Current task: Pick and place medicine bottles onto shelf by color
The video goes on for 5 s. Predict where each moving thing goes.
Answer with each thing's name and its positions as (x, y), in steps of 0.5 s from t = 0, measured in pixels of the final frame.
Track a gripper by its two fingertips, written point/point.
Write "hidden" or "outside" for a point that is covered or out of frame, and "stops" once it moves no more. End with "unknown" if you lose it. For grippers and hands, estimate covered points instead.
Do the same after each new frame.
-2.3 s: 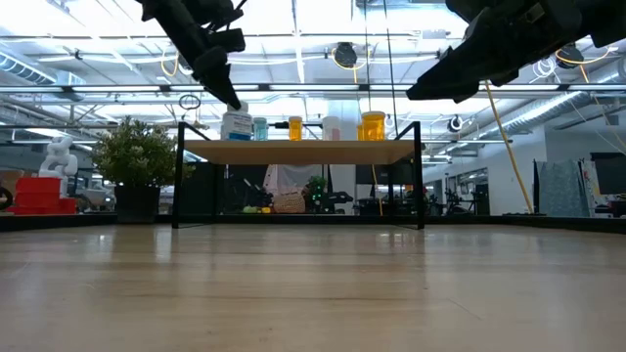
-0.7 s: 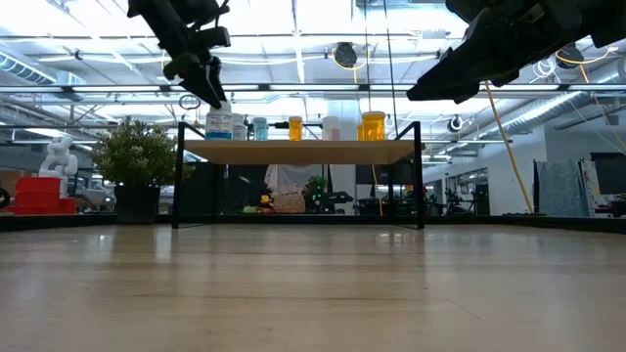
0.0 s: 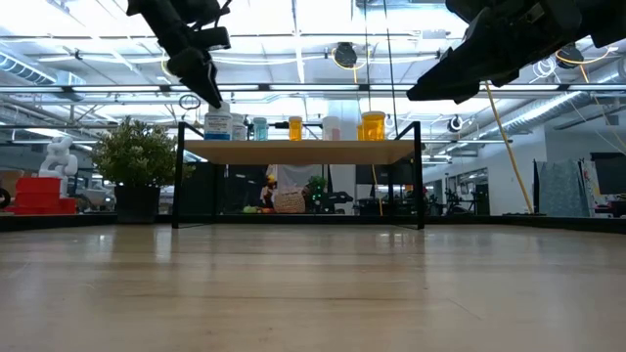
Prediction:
robot's left gripper: (223, 107)/(220, 107) (223, 114)/(223, 113) (226, 110)/(225, 110) (230, 107)/(227, 108) (231, 107)/(229, 107) (221, 85)/(222, 86) (212, 111)/(216, 112) (217, 112)/(218, 112) (221, 110)/(221, 110) (227, 107)/(227, 107) (229, 103)/(229, 104)

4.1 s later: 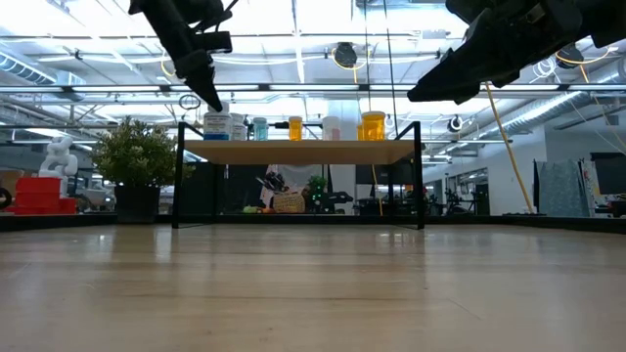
robot's left gripper: (221, 110)/(221, 110) (227, 106)/(227, 106) (228, 99)/(227, 100) (206, 51)/(209, 48) (189, 41)/(189, 39) (199, 75)/(197, 73) (192, 101)/(188, 99) (197, 118)/(196, 116) (197, 112)/(197, 112) (181, 113)/(181, 113) (168, 93)/(168, 93)
robot's right gripper: (419, 87)/(410, 98) (419, 87)/(410, 98) (419, 88)/(410, 98) (411, 65)/(401, 76) (410, 30)/(410, 31) (423, 50)/(423, 50) (447, 90)/(447, 90) (476, 101)/(476, 101) (485, 108)/(485, 108) (494, 99)/(494, 99) (500, 90)/(500, 90)

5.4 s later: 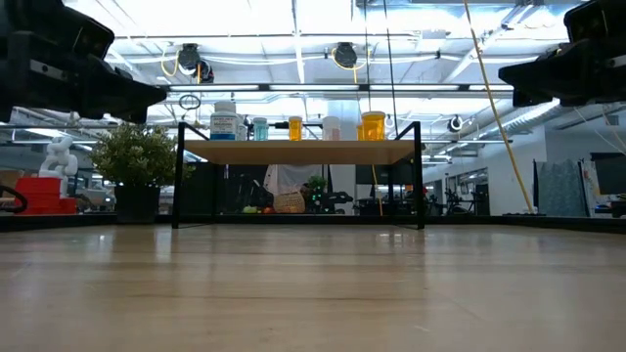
robot's left gripper: (164, 94)/(163, 93) (155, 89)/(154, 89) (145, 91)/(144, 90) (144, 94)/(144, 94) (139, 88)/(139, 88) (146, 88)/(146, 88) (147, 88)/(147, 87) stops
robot's right gripper: (502, 85)/(502, 85) (494, 91)/(494, 91) (484, 94)/(484, 94) (485, 100)/(485, 100) (483, 83)/(483, 83) stops

